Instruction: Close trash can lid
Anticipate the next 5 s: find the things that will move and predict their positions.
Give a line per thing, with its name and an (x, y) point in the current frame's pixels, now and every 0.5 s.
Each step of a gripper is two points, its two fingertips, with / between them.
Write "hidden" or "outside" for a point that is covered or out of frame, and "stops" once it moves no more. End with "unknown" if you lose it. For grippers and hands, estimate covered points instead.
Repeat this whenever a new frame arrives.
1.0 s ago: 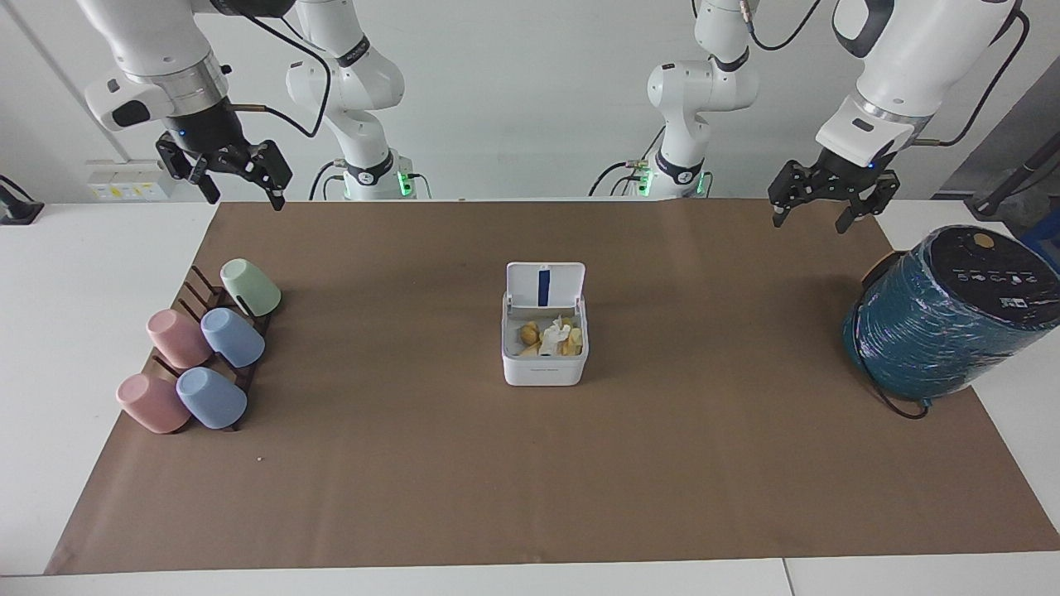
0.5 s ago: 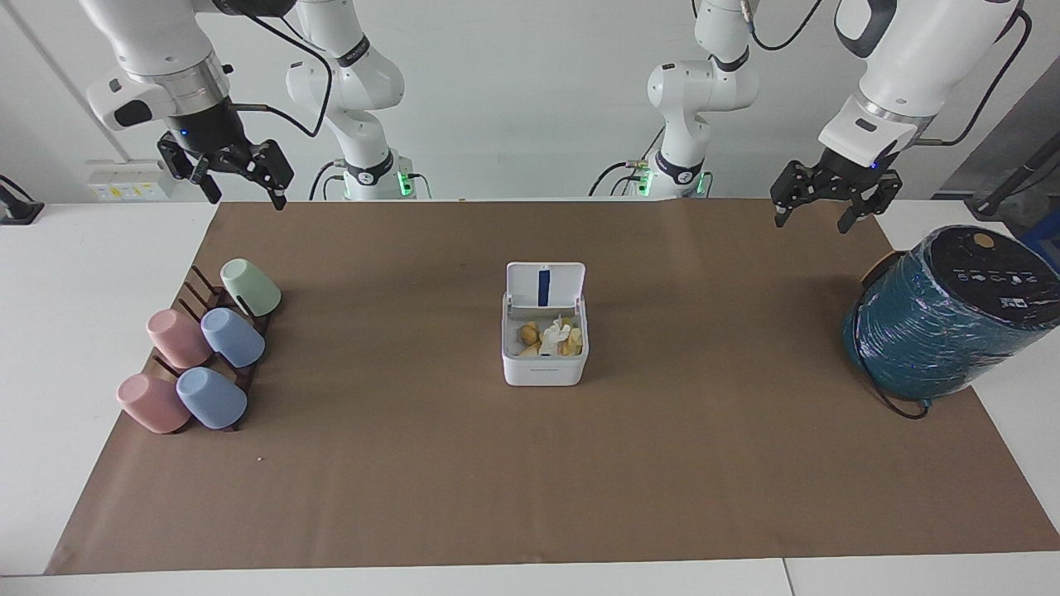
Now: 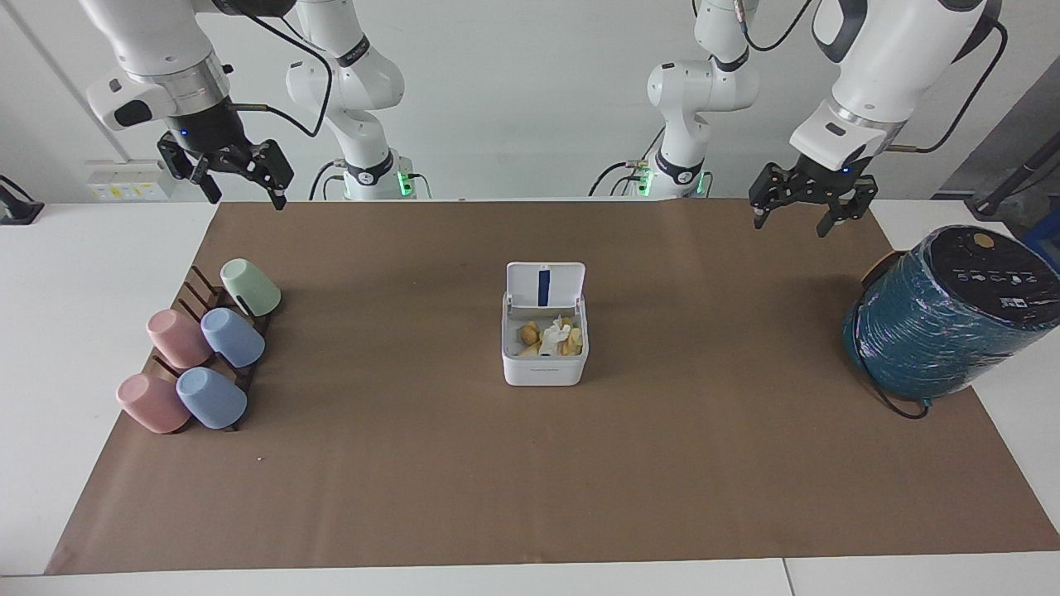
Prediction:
white trash can lid: (545, 285) (545, 285) (545, 285) (545, 285) (545, 289) (545, 294) (545, 305) (545, 323) stops
robot's left gripper: (732, 228)/(789, 236) (668, 234)/(677, 236) (599, 233)/(599, 233) (560, 257)/(561, 257) (549, 274)/(550, 274) (550, 297)/(551, 297) (551, 325)/(551, 325) (553, 341)/(553, 341) stops

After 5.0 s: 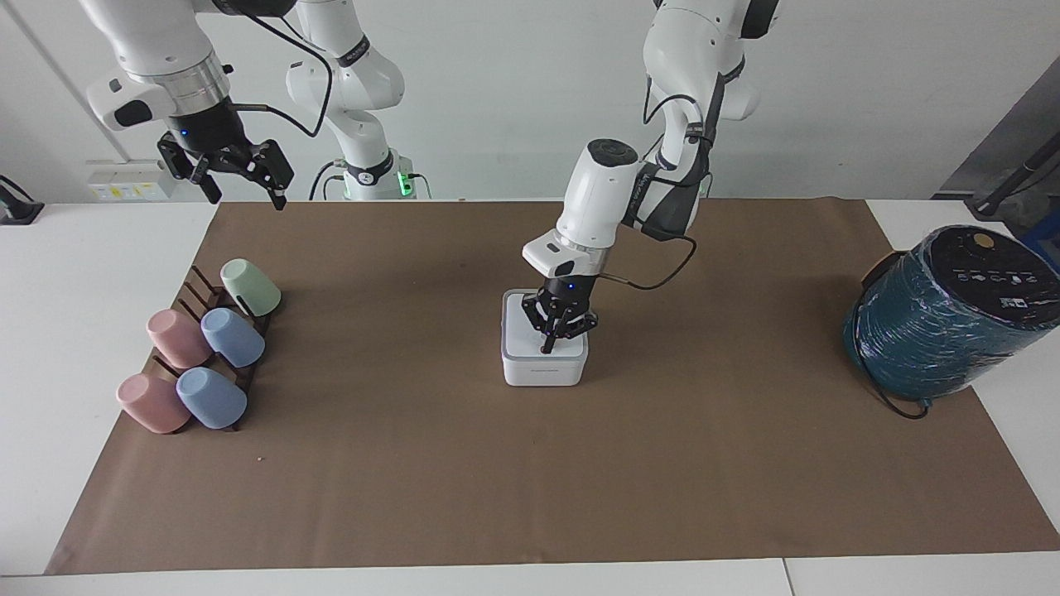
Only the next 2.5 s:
robot's left gripper: (549, 342)/(549, 343) (595, 318)/(597, 318) (669, 301)/(703, 304) (739, 264)/(794, 266) (781, 221)/(841, 222) (788, 209)/(847, 210)

